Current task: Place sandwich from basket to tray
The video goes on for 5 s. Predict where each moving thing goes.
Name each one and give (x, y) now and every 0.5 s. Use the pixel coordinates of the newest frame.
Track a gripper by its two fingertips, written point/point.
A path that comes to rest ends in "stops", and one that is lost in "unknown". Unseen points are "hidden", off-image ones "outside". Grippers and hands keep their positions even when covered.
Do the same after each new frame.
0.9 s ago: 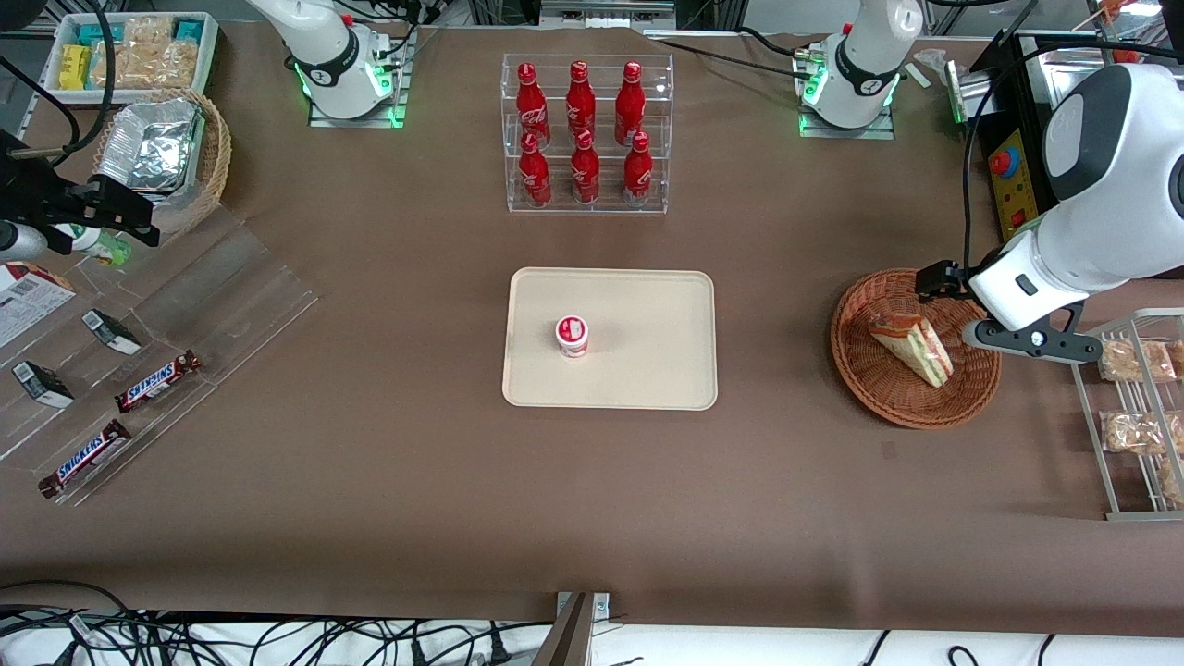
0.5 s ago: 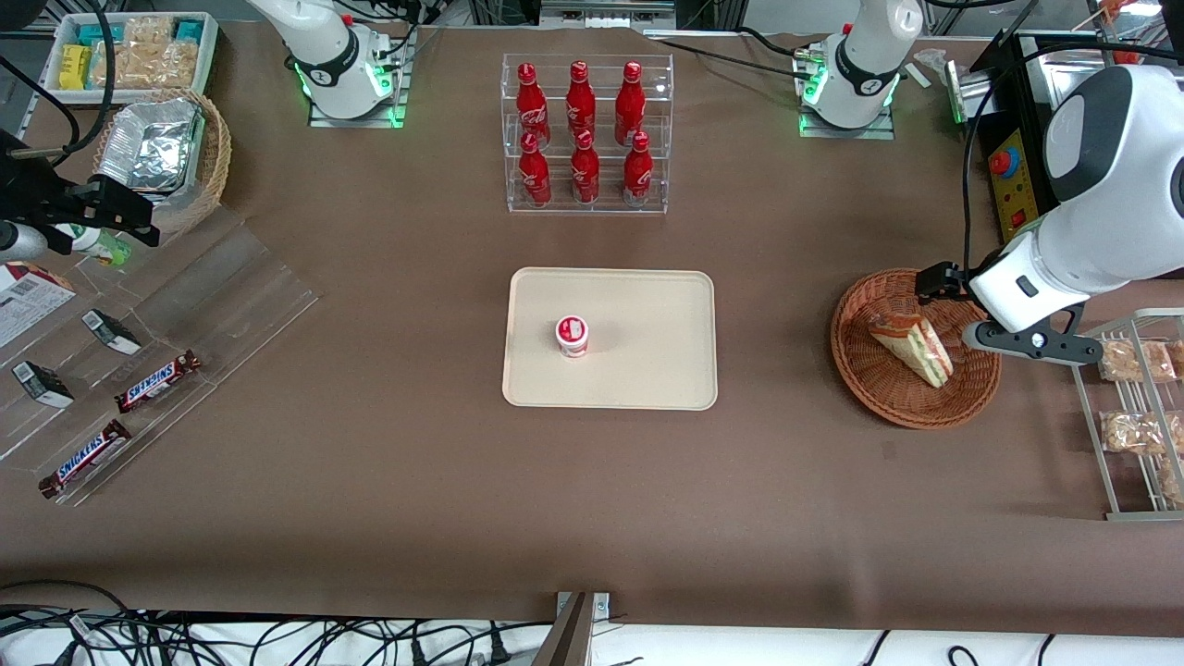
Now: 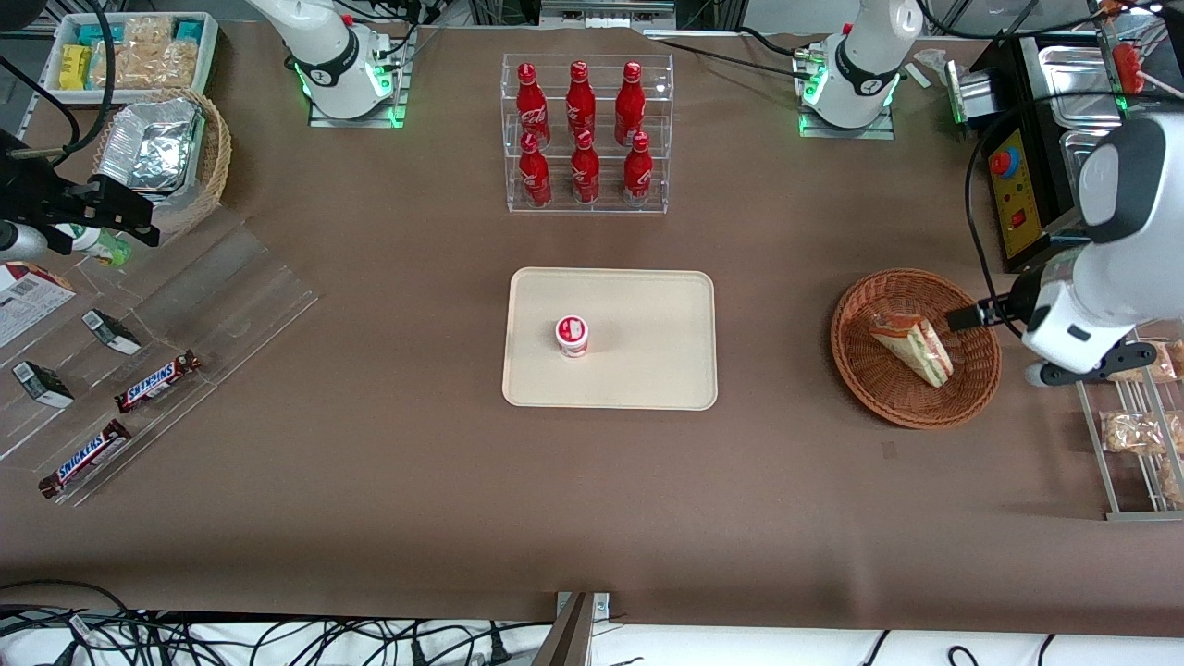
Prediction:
wrapped triangular sandwich: (912, 346) (912, 346) (912, 346) (912, 346) (912, 346) (912, 346) (885, 327) (837, 320) (769, 326) (701, 333) (671, 339)
gripper: (952, 320)/(1014, 306) (959, 358)/(1006, 326) (913, 366)/(952, 331) (898, 357)/(936, 323) (902, 348)/(924, 327) (904, 344)/(920, 330) (905, 322)/(925, 310) (806, 295)/(830, 289) (709, 295)/(732, 294) (666, 309)/(687, 308) (658, 321)/(679, 320)

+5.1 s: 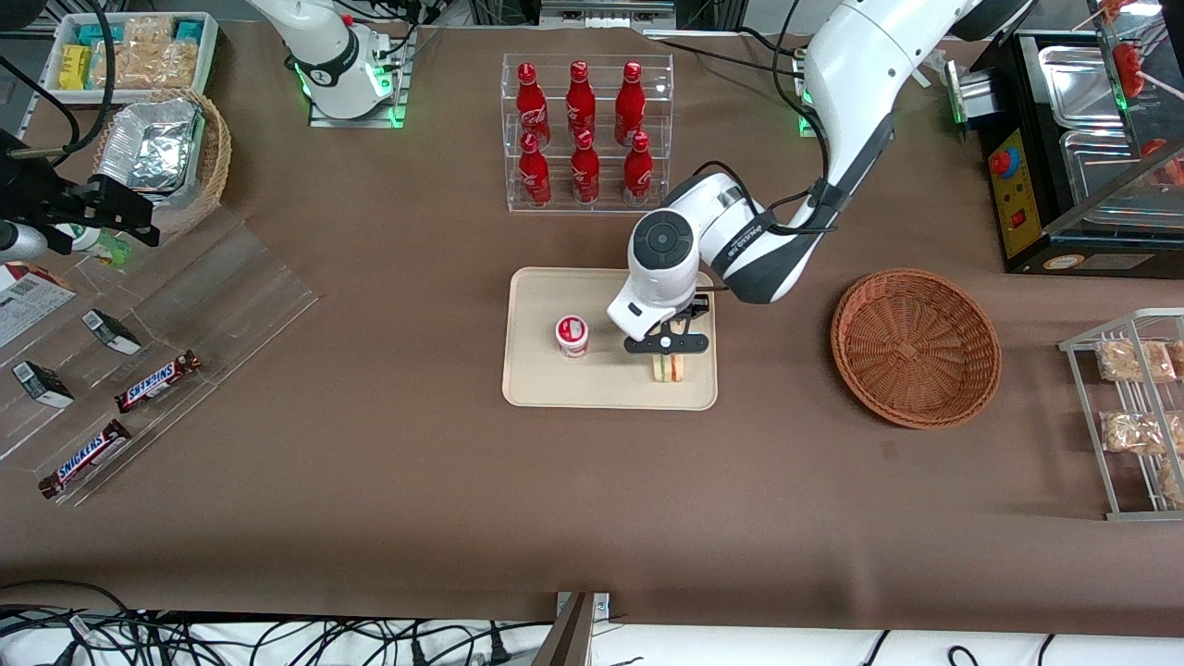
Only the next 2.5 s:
gripper: (655, 321)/(676, 321) (646, 323)/(673, 321) (648, 341)/(699, 335) (702, 359)/(759, 344) (768, 353)/(829, 344) (861, 341)/(929, 344)

